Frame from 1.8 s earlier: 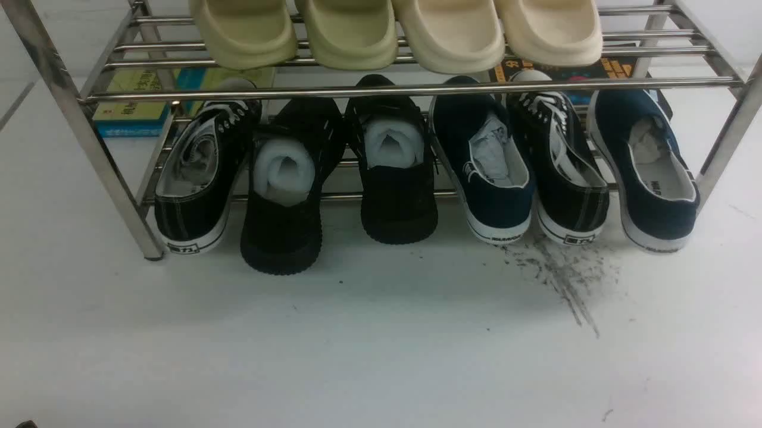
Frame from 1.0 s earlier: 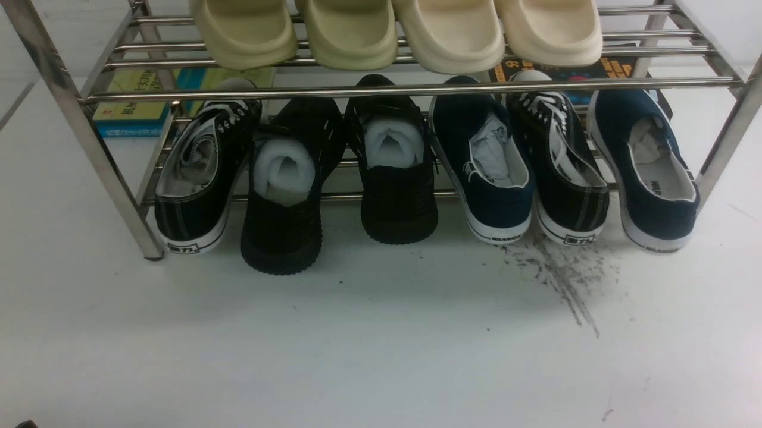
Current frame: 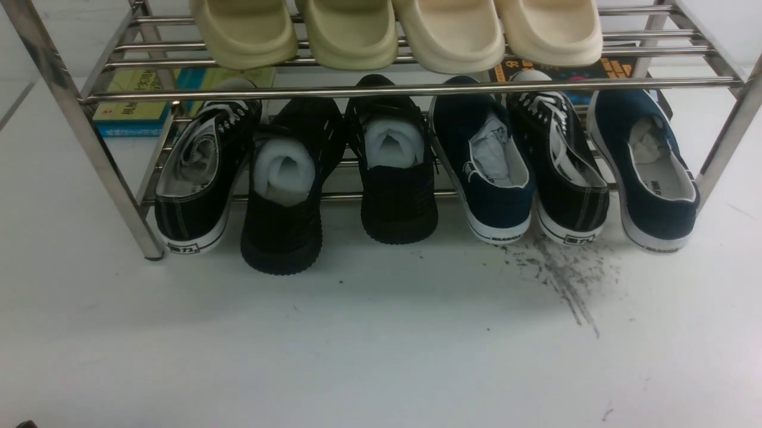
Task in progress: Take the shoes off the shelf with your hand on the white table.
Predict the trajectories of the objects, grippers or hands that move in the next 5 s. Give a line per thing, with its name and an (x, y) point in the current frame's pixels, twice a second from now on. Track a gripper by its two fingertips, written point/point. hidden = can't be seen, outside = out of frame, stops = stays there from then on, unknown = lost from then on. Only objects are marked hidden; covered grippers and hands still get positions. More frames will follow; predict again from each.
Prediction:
navy slip-on shoe: (481, 162) (481, 162) (481, 162) (481, 162) (481, 162) (481, 162) (481, 162) (503, 149) (528, 168) (543, 202) (536, 161)
navy slip-on shoe: (644, 166) (644, 166) (644, 166) (644, 166) (644, 166) (644, 166) (644, 166) (644, 166) (658, 204) (680, 259) (670, 208)
metal shoe rack: (411, 105) (411, 105) (411, 105) (411, 105) (411, 105) (411, 105) (411, 105) (411, 105) (412, 124) (414, 152) (418, 127)
robot's right gripper: outside (755, 408)/outside outside (681, 268)/(686, 267) (475, 203)/(508, 185) (455, 165)/(491, 150) (444, 175)/(477, 164) (476, 154)/(481, 153) (498, 164)/(503, 162) (515, 203)/(520, 201) (509, 161)/(513, 160)

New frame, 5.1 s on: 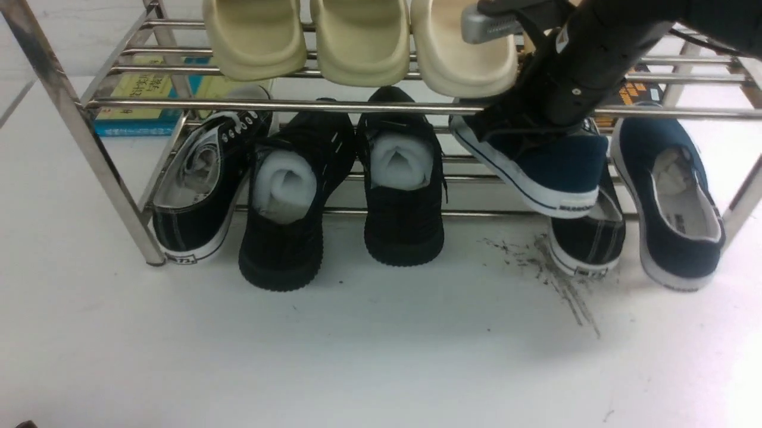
navy slip-on shoe: (533, 151) (522, 138) (512, 146) (543, 166) (589, 193) (506, 380) (426, 380) (406, 372) (398, 369) stops
navy slip-on shoe: (668, 195) (661, 170) stops
robot's right gripper: (506, 149)/(511, 147) (489, 141)/(493, 140) (472, 143)/(477, 142) (493, 167)/(499, 166) (550, 189)/(555, 187) outside/(483, 426) (386, 394)/(394, 392) (356, 415)/(365, 413) (337, 375)/(394, 360) (588, 136)/(622, 128) (717, 159)/(717, 159)

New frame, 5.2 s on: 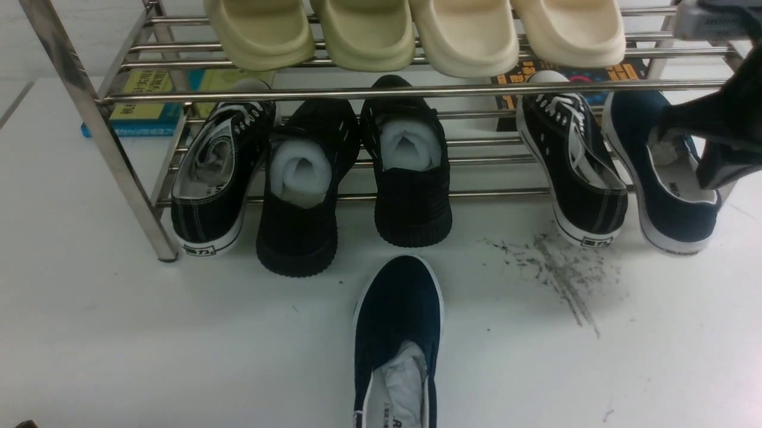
navy slip-on shoe: (661, 170) (661, 170) (671, 173) (691, 179) (731, 233) (648, 360) (537, 353) (496, 345) (491, 342) stops
robot's right gripper: (696, 177)/(698, 177) (631, 174)/(663, 172) (628, 183)/(651, 180) (682, 177)/(687, 176) (748, 214)/(753, 214) outside (512, 380)/(518, 379) (463, 380)/(469, 379) (446, 380)/(466, 376) (444, 259)/(499, 238) outside

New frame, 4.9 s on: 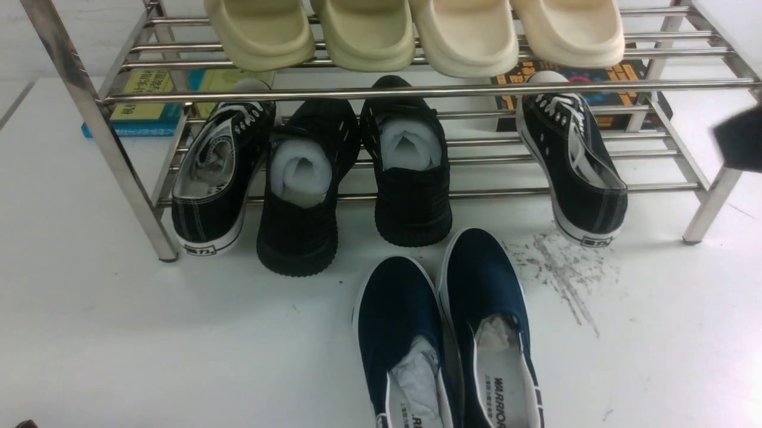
robot's right gripper: (717, 147)/(719, 146) (759, 304)/(759, 304) (705, 342)/(705, 341) (702, 355)/(703, 353) (740, 378)/(742, 376) outside outside outside outside stops

